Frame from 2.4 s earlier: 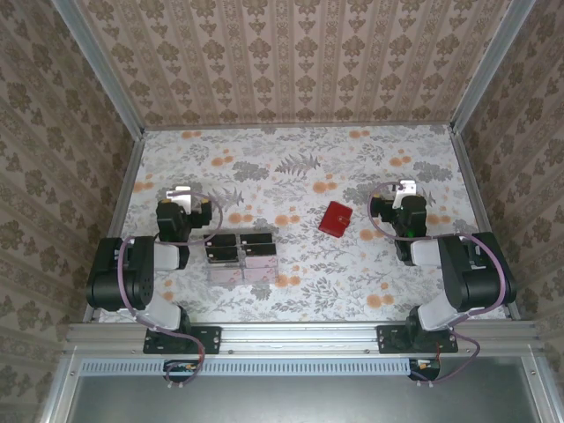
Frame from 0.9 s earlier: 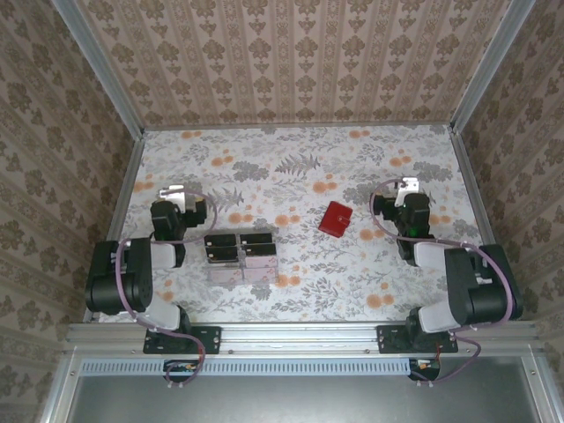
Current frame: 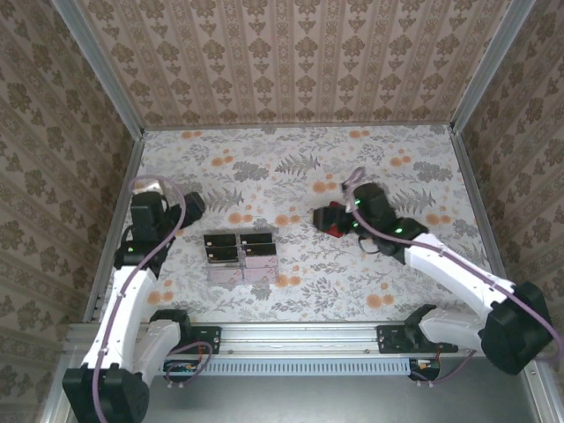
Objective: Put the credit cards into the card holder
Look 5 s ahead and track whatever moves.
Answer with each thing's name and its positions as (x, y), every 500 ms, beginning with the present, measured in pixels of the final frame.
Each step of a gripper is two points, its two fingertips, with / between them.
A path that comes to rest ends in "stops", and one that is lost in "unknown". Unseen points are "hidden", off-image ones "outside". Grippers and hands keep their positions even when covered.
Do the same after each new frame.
clear acrylic stand with cards: (241, 257) (241, 257) (244, 249) (258, 222) (273, 202) stops
red card holder wallet: (336, 219) (336, 219) (336, 219) (336, 219) (336, 219) (336, 219) (336, 219) (337, 221) (338, 222) (322, 233) (301, 247)
robot's left gripper: (166, 212)/(194, 198) (196, 245)/(222, 232) (206, 243)/(229, 229) (220, 221)/(243, 209) (242, 195)/(265, 185) (235, 190)/(257, 179) (213, 191)/(237, 178) (211, 201)/(236, 188) (212, 201)/(236, 188) (212, 204)/(236, 192) (231, 231)/(253, 220)
robot's right gripper: (317, 214)/(343, 213) (277, 260)/(304, 253) (269, 248)/(297, 242) (280, 220)/(308, 218) (293, 203)/(321, 204) (320, 197)/(345, 202) (337, 212)/(350, 214) (336, 214)/(350, 216) (342, 217)/(344, 217) (337, 223)/(338, 223) (304, 238)/(304, 238)

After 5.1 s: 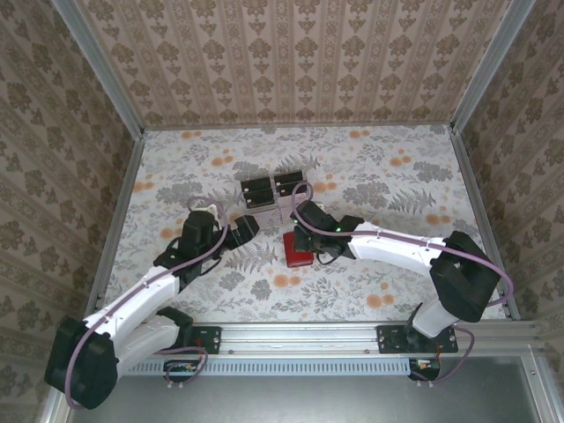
red card holder wallet: (298, 249) (281, 239) (275, 239) (272, 243) (269, 247) (269, 247) (270, 248) (273, 253) (273, 254) (270, 256) (266, 258)
robot's left gripper: (233, 233)/(255, 222) (247, 232)/(264, 219) (258, 226)/(267, 217) (264, 224)/(265, 223) (262, 228)/(263, 227) (262, 227)/(263, 227) (261, 227)/(263, 226) (244, 241)/(263, 236) (247, 241)/(267, 236) (247, 245)/(262, 242) (236, 255)/(251, 251)
robot's right gripper: (301, 238)/(301, 238) (283, 230)/(283, 230) (276, 227)/(276, 227) (291, 234)/(292, 234) (291, 238)/(300, 239) (287, 241)/(299, 243) (290, 245)/(290, 245) (289, 245)/(289, 245) (282, 240)/(282, 240) (283, 240)/(283, 240) (298, 252)/(303, 253)

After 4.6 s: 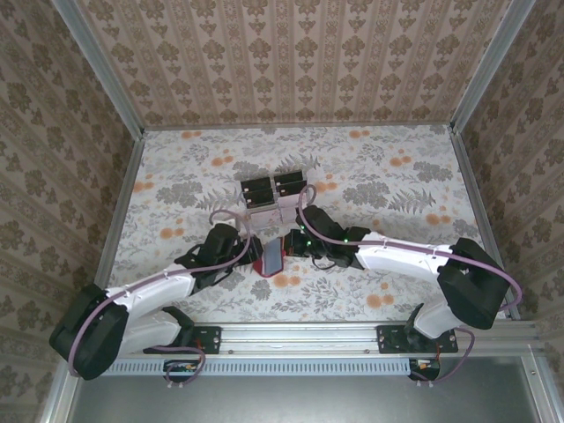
red card holder wallet: (269, 256) (265, 258) (261, 260) (261, 260) (262, 260) (262, 260) (264, 259) (272, 256) (287, 251) (289, 251) (292, 253)
robot's left gripper: (244, 248)/(258, 244) (231, 259)/(248, 255) (225, 263)/(245, 258) (234, 254)/(247, 252) (236, 239)/(254, 237) (223, 238)/(244, 235) (222, 244)/(243, 241) (230, 240)/(253, 237) (251, 236)/(275, 239) (243, 245)/(267, 250) (243, 257)/(266, 261)
robot's right gripper: (286, 243)/(286, 243) (299, 253)/(304, 254) (298, 249)/(307, 250) (281, 243)/(291, 244) (281, 234)/(292, 235) (277, 241)/(291, 241) (284, 245)/(293, 245) (313, 241)/(313, 241) (321, 244)/(322, 244) (326, 247)/(327, 247) (321, 244)/(329, 246)

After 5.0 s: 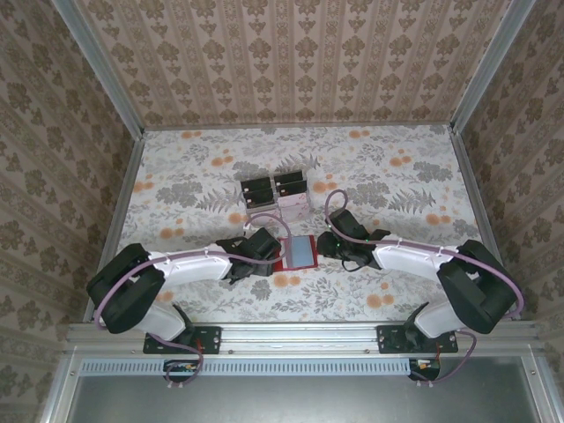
robot's left gripper: (243, 257)/(266, 261) (241, 256)/(265, 260) (239, 255)/(262, 259) (238, 254)/(261, 258) (236, 254)/(260, 258) (240, 248)/(264, 253) (257, 253)/(280, 260) (264, 249)/(287, 257) (259, 253)/(280, 261) stops
robot's right gripper: (321, 244)/(329, 246) (301, 226)/(314, 228) (293, 238)/(306, 240) (290, 242)/(303, 243) (279, 244)/(291, 245) (277, 243)/(290, 245) (276, 243)/(290, 246) (275, 242)/(289, 245) (275, 242)/(289, 246) (278, 237)/(293, 240) (281, 239)/(296, 242)

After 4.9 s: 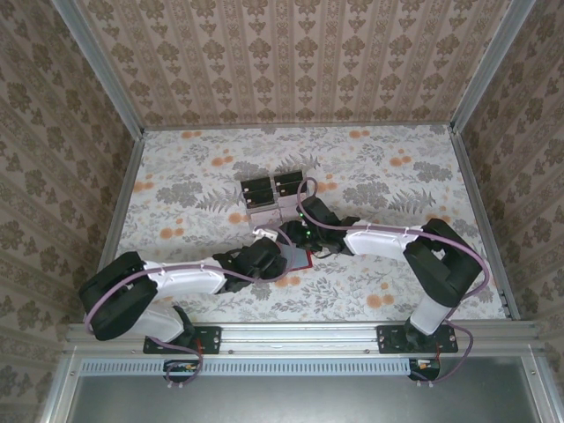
robot's left gripper: (258, 254)/(279, 261) (258, 250)/(281, 257) (260, 249)/(284, 257) (259, 255)/(282, 262) (263, 253)/(283, 260) (261, 255)/(282, 262) (262, 255)/(281, 262) (261, 255)/(281, 262) (262, 255)/(282, 262) (242, 245)/(268, 251) (218, 248)/(247, 246)
robot's right gripper: (281, 237)/(296, 240) (278, 242)/(293, 245) (272, 244)/(287, 247) (271, 243)/(286, 247) (279, 237)/(294, 241) (281, 236)/(297, 240) (281, 240)/(296, 244) (276, 240)/(290, 245) (276, 245)/(291, 249) (270, 244)/(285, 248) (253, 259)/(269, 261)

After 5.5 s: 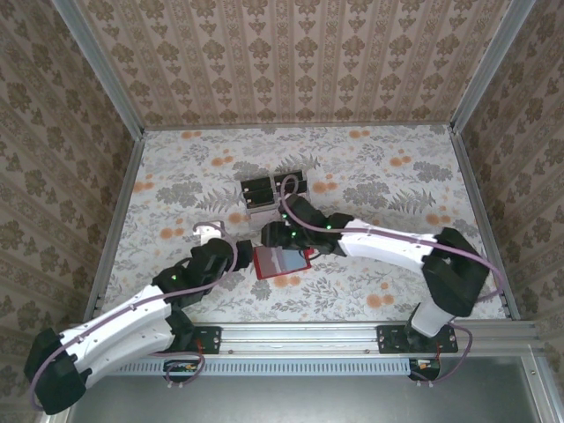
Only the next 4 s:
clear acrylic stand with cards: (276, 199) (276, 199) (276, 199) (276, 199) (276, 199) (279, 199) (306, 199) stops
robot's left gripper: (213, 246)/(244, 242) (212, 244)/(243, 240) (218, 240)/(248, 236) (214, 232)/(243, 225) (225, 194)/(249, 184) (246, 182)/(269, 173) (274, 179)/(296, 172) (235, 168)/(257, 157) (210, 186)/(231, 172)
robot's right gripper: (265, 238)/(282, 239) (302, 233)/(319, 234) (317, 248)/(319, 248) (312, 246)/(328, 247) (316, 227)/(335, 230) (323, 222)/(342, 227) (321, 221)/(339, 225) (288, 205)/(302, 196) (288, 212)/(296, 202)

